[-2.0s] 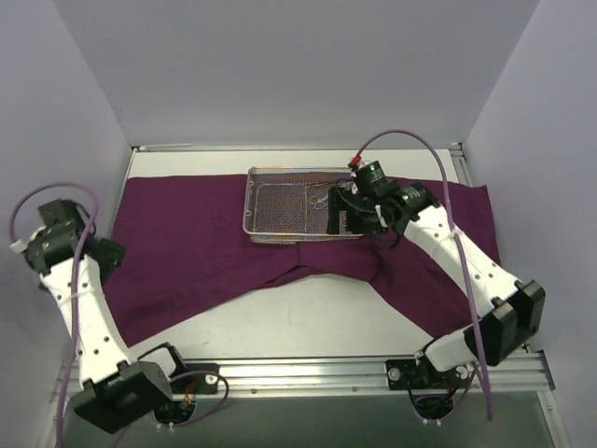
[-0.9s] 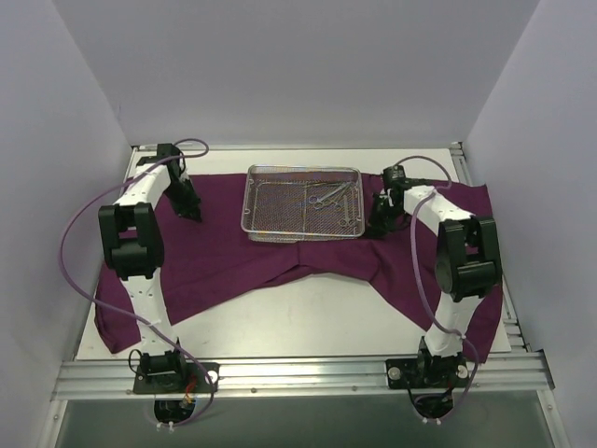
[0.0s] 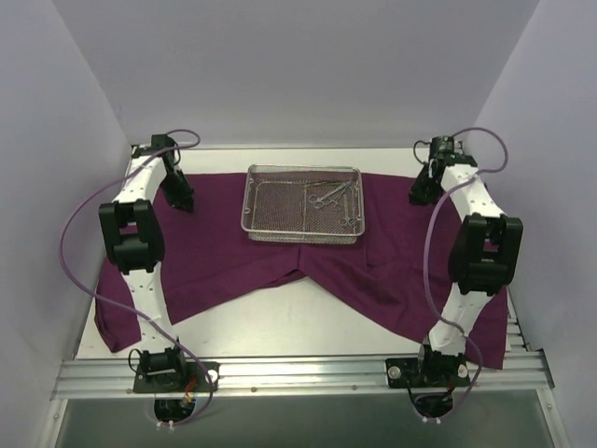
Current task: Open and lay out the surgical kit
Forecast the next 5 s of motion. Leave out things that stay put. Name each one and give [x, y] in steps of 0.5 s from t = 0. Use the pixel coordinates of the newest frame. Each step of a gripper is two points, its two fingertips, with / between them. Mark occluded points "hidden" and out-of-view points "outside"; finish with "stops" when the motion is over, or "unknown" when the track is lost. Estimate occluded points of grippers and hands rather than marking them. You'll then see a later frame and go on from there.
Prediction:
purple cloth: [305, 250] [305, 247] [306, 240] [307, 232] [307, 230] [307, 230] [307, 230] [307, 230] [307, 233] [307, 237] [305, 244]
left gripper: [193, 209]/[190, 213] [184, 197]/[180, 201] [186, 195]/[183, 197] [191, 182]/[188, 184] [184, 178]/[181, 180] [183, 176]/[175, 186] [206, 200]/[202, 204] [209, 210]/[206, 213] [209, 215]/[206, 218] [207, 216]/[204, 220] [204, 225]/[200, 228]
right gripper: [409, 200]/[413, 203] [430, 191]/[434, 195] [426, 186]/[430, 189] [422, 173]/[426, 177] [418, 169]/[422, 173] [407, 175]/[421, 184] [389, 194]/[395, 197] [370, 227]/[375, 230] [371, 246]/[375, 248] [370, 277]/[374, 280] [365, 282]/[370, 284]

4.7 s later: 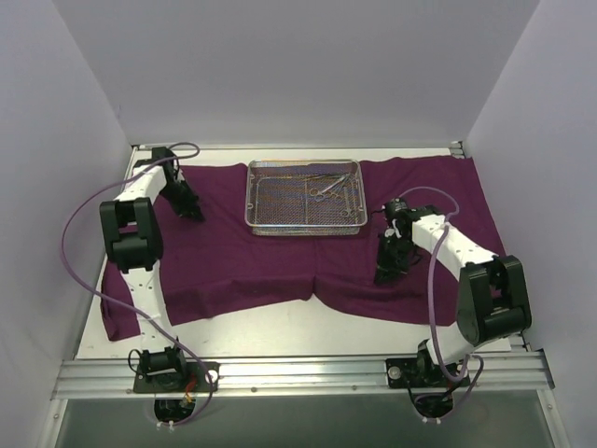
purple cloth: [306, 241] [305, 247] [304, 253] [304, 254] stops
left gripper: [204, 218]/[201, 221] [203, 229]/[200, 233] [202, 240]/[198, 244] [200, 231]/[197, 234] [201, 231]/[198, 234] [202, 231]/[199, 234] [197, 228]/[194, 231] [189, 223]/[187, 226] [185, 224]/[182, 227] stops
right gripper: [374, 281]/[379, 284] [359, 282]/[364, 285] [345, 283]/[349, 285] [356, 258]/[361, 260] [376, 251]/[380, 254] [395, 245]/[399, 248] [395, 246]/[400, 249] [389, 249]/[394, 252] [387, 251]/[392, 254] [396, 248]/[400, 251] [407, 239]/[412, 242]

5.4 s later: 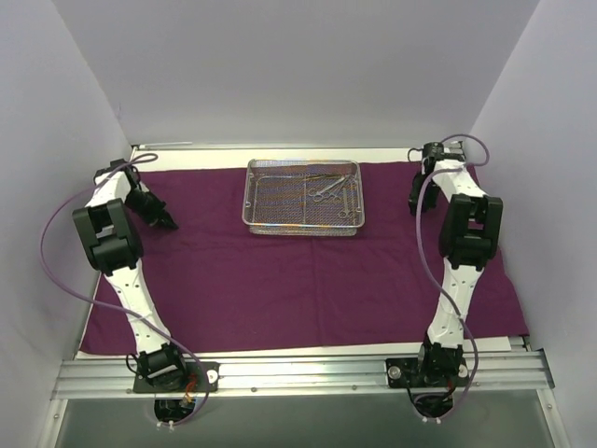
large steel scissors: [327, 189] [327, 189] [327, 189] [327, 189] [327, 189] [327, 189] [327, 189] [327, 189] [327, 189] [328, 189] [339, 190]
thin steel clamp: [340, 189] [340, 189] [340, 189] [340, 189] [340, 189] [340, 189] [340, 189] [340, 189] [340, 189] [340, 189] [352, 192]
steel tweezers: [321, 177] [321, 177] [321, 177] [321, 177] [321, 177] [321, 177] [321, 177] [321, 177] [321, 177] [321, 177] [334, 178]
left gripper: [178, 227]/[175, 230] [173, 224]/[170, 227] [177, 234]/[174, 237] [183, 246]/[180, 250] [196, 227]/[185, 236] [212, 214]/[193, 227] [238, 205]/[217, 217] [253, 197]/[232, 206] [252, 197]/[232, 204] [253, 202]/[240, 205] [260, 194]/[256, 195]
right gripper: [410, 213]/[415, 216] [419, 212]/[424, 215] [408, 233]/[413, 236] [393, 249]/[398, 252] [350, 197]/[366, 202] [315, 172]/[337, 178] [338, 176]/[359, 180] [355, 179]/[377, 181] [351, 185]/[372, 188] [350, 192]/[365, 194] [366, 199]/[371, 200]

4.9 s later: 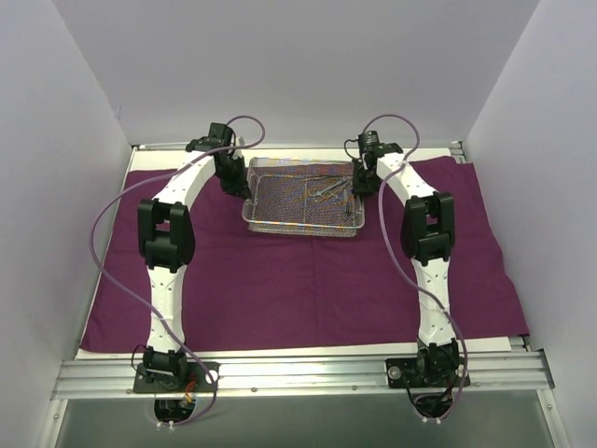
wire mesh tray: [304, 197] [338, 199] [377, 227] [399, 247] [403, 253] stops
straight steel scissors: [347, 203] [385, 217] [418, 255] [434, 277] [430, 282] [430, 282] [430, 282] [430, 282] [430, 281] [430, 256] [372, 211]
large steel scissors: [328, 189] [368, 192] [407, 225] [424, 245] stops
thin steel clamp: [340, 189] [382, 198] [417, 236] [433, 257] stops
steel tweezers: [322, 177] [368, 180] [408, 212] [418, 240] [390, 257] stops
left gripper: [252, 197]/[247, 198] [283, 186]/[278, 187] [324, 198]/[319, 199] [351, 215]/[342, 216] [357, 211]/[336, 211] [332, 181]/[310, 185] [286, 214]/[264, 216] [285, 212]/[262, 214] [282, 210]/[259, 213] [288, 205]/[268, 209] [295, 197]/[280, 204]
right gripper: [354, 194]/[360, 195] [396, 213]/[402, 215] [432, 253]/[438, 255] [445, 269]/[456, 276] [430, 258]/[458, 278] [414, 239]/[439, 258] [412, 278]/[431, 290] [420, 282]/[431, 289] [422, 283]/[427, 286] [419, 261]/[423, 263] [365, 218]/[368, 221]

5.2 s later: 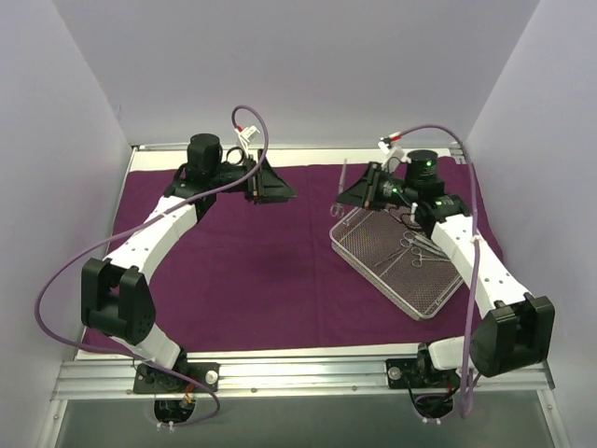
straight steel scissors: [340, 191] [326, 196] [311, 201] [298, 205] [296, 203] [287, 192] [270, 202] [260, 214] [258, 219] stops
left gripper: [298, 194]/[285, 202] [300, 193]/[291, 199] [302, 192]/[296, 197] [304, 191]/[301, 195] [304, 192]/[302, 195] [294, 181]/[291, 184] [275, 191]/[271, 192] [263, 206]/[259, 206] [261, 211]/[257, 211] [262, 209]/[248, 210] [264, 202]/[241, 205]
right gripper: [337, 198]/[340, 202] [323, 203]/[326, 206] [310, 208]/[312, 211] [298, 212]/[299, 216] [296, 211]/[298, 216] [318, 201]/[330, 208] [361, 212]/[384, 220] [388, 224]/[416, 234] [391, 230]/[421, 242] [405, 232]/[433, 247] [420, 236]/[446, 253]

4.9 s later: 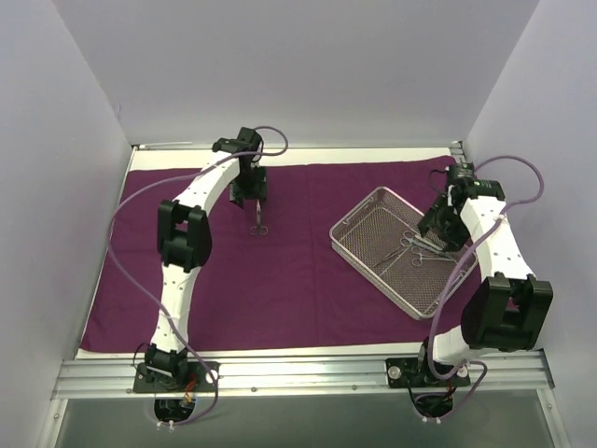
thin steel clamp: [432, 259] [432, 259] [432, 259] [429, 259] [423, 259] [420, 259] [420, 259] [419, 257] [419, 256] [418, 257] [417, 261]
left gripper: [264, 205]/[240, 208] [262, 200]/[241, 203] [260, 203]/[241, 208] [265, 200]/[247, 205] [274, 193]/[258, 200] [281, 191]/[267, 198] [284, 196]/[270, 204] stops
right gripper: [420, 233]/[447, 251] [420, 242]/[443, 259] [422, 249]/[436, 265] [419, 246]/[430, 260] [414, 234]/[423, 245] [415, 235]/[428, 246] [424, 253]/[443, 267] [422, 248]/[434, 258] [420, 247]/[427, 253] [418, 251]/[424, 256] [417, 251]/[423, 256]

